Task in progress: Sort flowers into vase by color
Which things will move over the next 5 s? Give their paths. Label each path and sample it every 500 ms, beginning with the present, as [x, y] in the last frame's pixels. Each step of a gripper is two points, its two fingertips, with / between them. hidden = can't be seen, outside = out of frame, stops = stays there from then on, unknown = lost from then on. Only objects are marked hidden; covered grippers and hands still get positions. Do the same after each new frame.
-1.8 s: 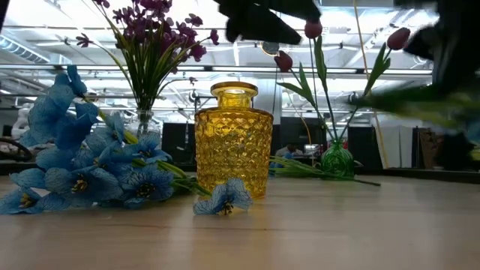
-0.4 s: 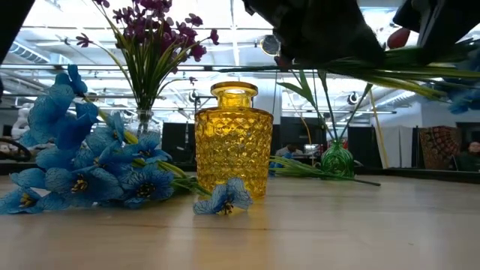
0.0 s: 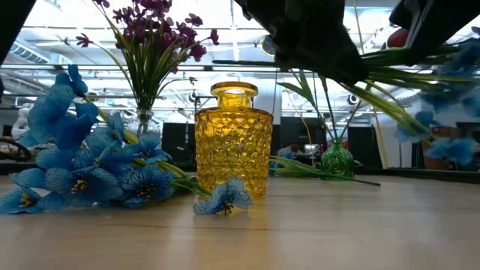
blue flower bunch with green stems: [400, 89] [390, 97] [327, 9] hidden hidden hidden hidden hidden hidden hidden [289, 8]
robot's left gripper: [357, 78]/[364, 75] [336, 85]/[337, 85] outside outside outside outside outside outside outside outside outside
robot's right gripper: [407, 64]/[407, 64] [407, 59]/[401, 64] outside outside outside outside outside outside outside outside outside

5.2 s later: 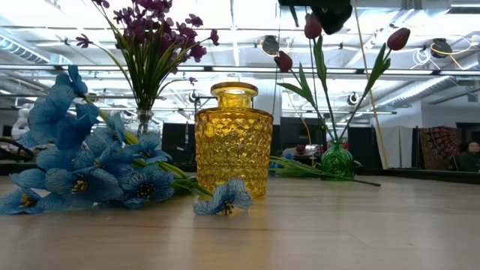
blue flower bunch with green stems: [293, 11] [297, 15] [299, 18] [260, 15] [222, 15] [209, 18] [214, 30] [218, 38] [214, 39] stops
robot's left gripper: outside outside outside outside outside outside [225, 10]/outside [198, 22]/outside [139, 32]/outside [121, 71]/[95, 32] [124, 73]/[99, 31]
robot's right gripper: [281, 0]/[281, 0] [290, 19]/[290, 20] [291, 19]/[290, 20] [301, 19]/[296, 35] [366, 12]/[354, 35] [360, 17]/[350, 36] [361, 63]/[356, 72] [365, 74]/[362, 81] [374, 119]/[373, 120] [353, 159]/[360, 157] [353, 169]/[358, 170]

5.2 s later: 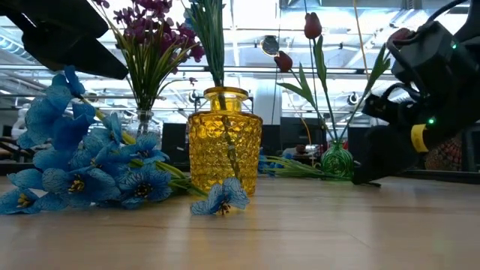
blue flower bunch with green stems: [300, 167] [293, 169] [289, 171] [300, 174] [301, 168] [307, 141] [314, 113] [336, 12] hidden hidden hidden
robot's left gripper: [125, 72]/[100, 30] [125, 73]/[100, 31] [125, 73]/[99, 31] [124, 73]/[98, 30] [124, 73]/[97, 30] [124, 73]/[97, 31] [124, 73]/[97, 31] outside outside outside outside
robot's right gripper: [353, 181]/[358, 180] [353, 184]/[353, 184] [366, 188]/[366, 188] [416, 176]/[416, 178] [345, 150]/[350, 152] [329, 196]/[334, 192] [347, 151]/[347, 151] [373, 6]/[373, 6] outside outside outside

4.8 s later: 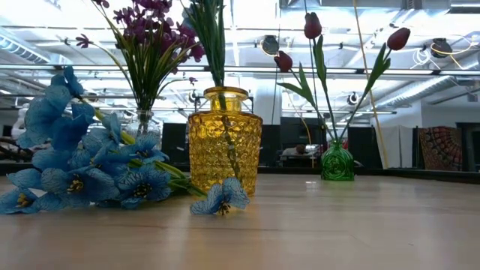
blue flower bunch with green stems: hidden hidden hidden hidden hidden hidden hidden hidden [284, 6] [260, 13] [252, 17]
robot's left gripper: outside outside outside outside outside outside outside outside outside outside [134, 1]/outside

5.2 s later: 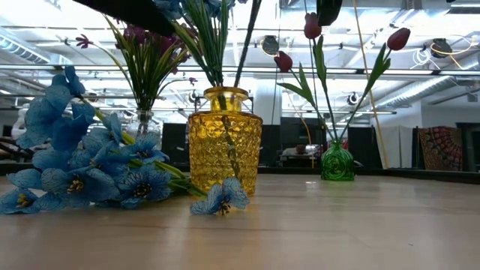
blue flower bunch with green stems: [206, 40] [217, 40] [223, 42] [217, 40] [209, 40] [211, 40] stops
blue flower bunch with green stems: [253, 18] [253, 19] [253, 21] [252, 24] [257, 33] [264, 36] [266, 38] stops
blue flower bunch with green stems: [104, 164] [104, 164] [104, 164] [104, 164] [104, 164] [104, 164] [105, 168] [106, 171] [102, 170] [95, 168] [88, 166]
robot's left gripper: [171, 30]/[167, 28] [202, 57]/[205, 61] [208, 62]/[213, 66] [200, 52]/[201, 56] [153, 56]/[149, 59] [144, 58]/[137, 58] [103, 108]/[80, 114] [103, 117]/[79, 123] [82, 129]/[48, 137] [37, 97]/outside [105, 103]/[59, 116]
robot's right gripper: outside outside outside outside outside/[256, 29] outside/[278, 20] outside outside/[298, 10] outside outside outside

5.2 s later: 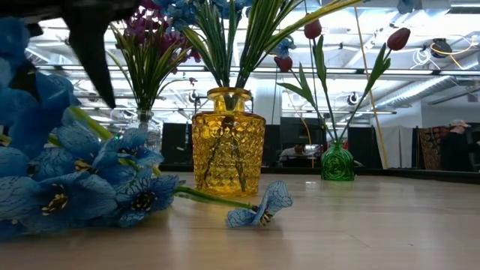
blue flower bunch with green stems: [85, 165] [85, 168] [106, 167] [136, 113] [131, 41] hidden hidden hidden hidden hidden hidden
robot's left gripper: [112, 110]/[70, 128] [165, 155]/[126, 174] [153, 198]/[122, 207] [136, 191]/[134, 192] outside outside outside outside outside outside outside

